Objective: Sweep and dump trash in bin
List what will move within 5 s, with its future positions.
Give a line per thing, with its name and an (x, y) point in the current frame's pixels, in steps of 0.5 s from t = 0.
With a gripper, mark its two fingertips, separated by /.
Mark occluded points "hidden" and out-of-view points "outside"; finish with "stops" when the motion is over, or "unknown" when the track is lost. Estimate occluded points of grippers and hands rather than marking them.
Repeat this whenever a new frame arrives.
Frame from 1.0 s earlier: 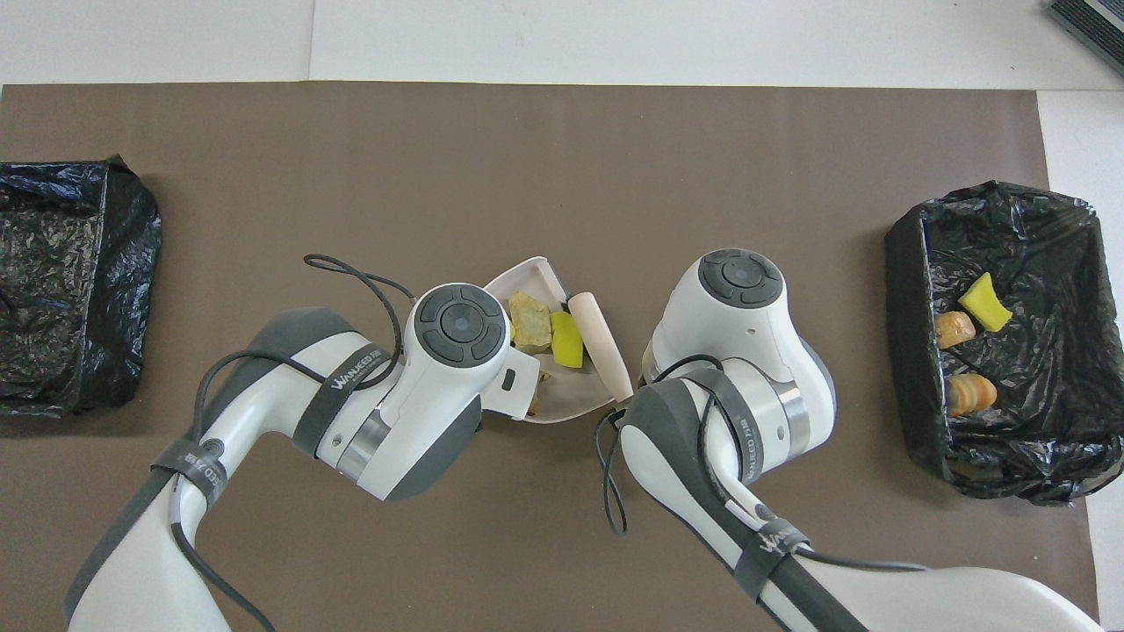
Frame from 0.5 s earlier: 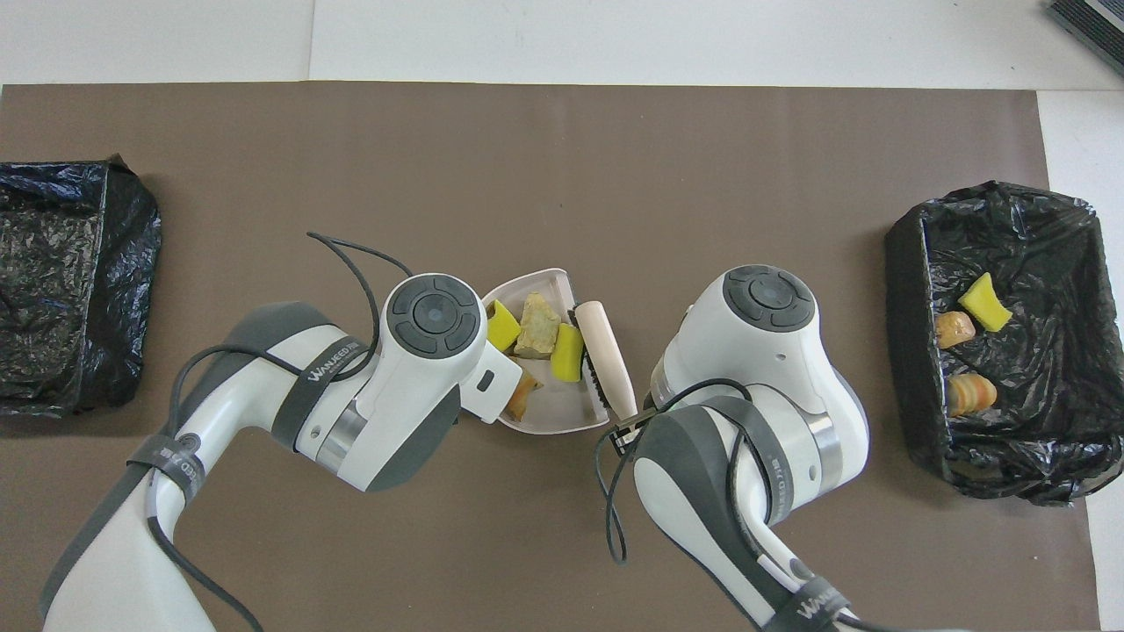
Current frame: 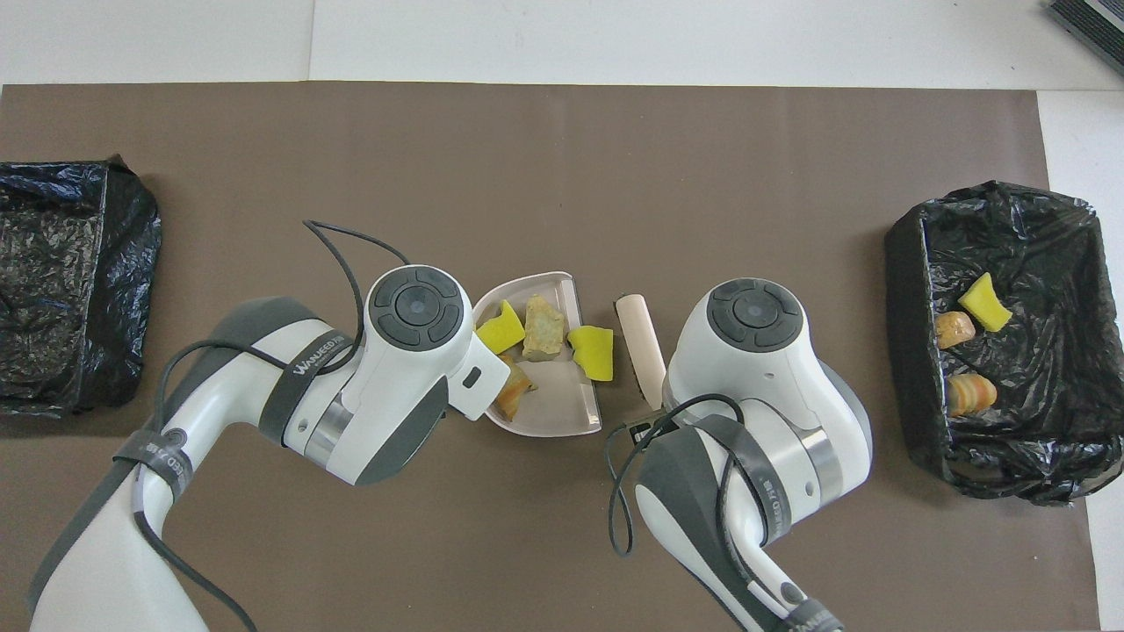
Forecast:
beige dustpan: (515, 363) (528, 369) (533, 378) (540, 384) (538, 383) (507, 378) (393, 347) (192, 292) (25, 271) (0, 276) (0, 284)
beige hand brush: (662, 402) (659, 414) (647, 428) (619, 458) (617, 476) (609, 487) (714, 463) (651, 510) (556, 531) (544, 521) (540, 498)
yellow sponge piece: (594, 353) (605, 357) (600, 370) (572, 390) (564, 398) (553, 405) (451, 378) (262, 324) (92, 304) (10, 308) (5, 320)
yellow and green sponge piece: (501, 328) (516, 332) (520, 340) (529, 342) (524, 345) (497, 341) (384, 312) (175, 262) (0, 244) hidden hidden
pale bread chunk: (544, 328) (558, 332) (561, 341) (568, 339) (560, 340) (533, 334) (427, 303) (223, 244) (51, 221) hidden hidden
striped croissant piece: (509, 390) (523, 394) (528, 400) (533, 403) (526, 404) (500, 399) (389, 371) (197, 327) (28, 311) hidden hidden
robot's left gripper: (430, 380)/(427, 359) (442, 380)/(439, 358) (449, 391)/(447, 370) (459, 393)/(457, 371) (457, 393)/(456, 371) (423, 382)/(424, 360) (306, 356)/(307, 332) (84, 320)/(81, 294) outside outside outside
robot's right gripper: (685, 443)/(667, 448) (694, 447)/(676, 452) (676, 470)/(658, 475) (636, 510)/(617, 514) (647, 528)/(627, 533) (635, 541)/(615, 546) (747, 517)/(726, 520) (670, 552)/(649, 554) (568, 571)/(548, 573) (559, 559)/(539, 560) (558, 539)/(539, 541)

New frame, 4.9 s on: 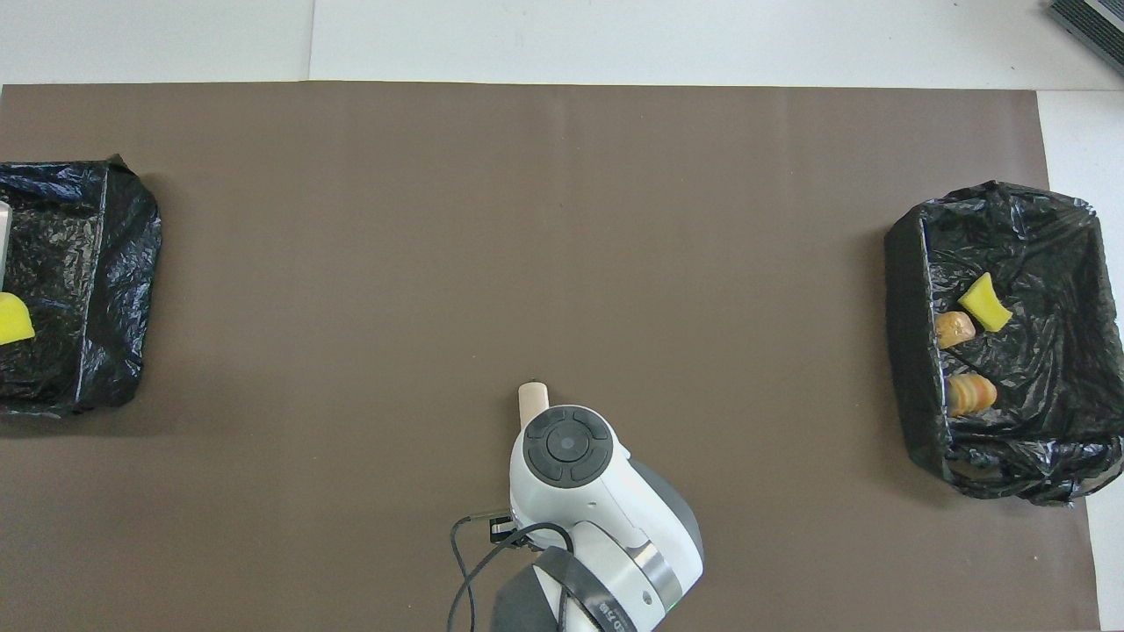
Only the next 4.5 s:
beige dustpan: (0, 284) hidden (0, 274) (113, 256) (303, 248) (451, 259) (520, 263) (539, 263) stops
striped croissant piece: hidden (14, 256) (38, 260) (47, 262) hidden (47, 262) (47, 262) (47, 262) hidden hidden
robot's left gripper: outside outside outside outside (225, 301)/(208, 283) (429, 321)/(407, 314) (543, 333)/(522, 332) (555, 308)/(516, 308) (412, 283)/(338, 283) (210, 303)/(120, 293)
robot's right gripper: (557, 540)/(538, 542) (556, 537)/(537, 537) (563, 529)/(524, 531) (632, 447)/(561, 448) (804, 331)/(731, 330) (948, 284)/(868, 277) outside/(1040, 322) outside/(1042, 343) outside/(1029, 344) (1118, 342)/(1020, 347)

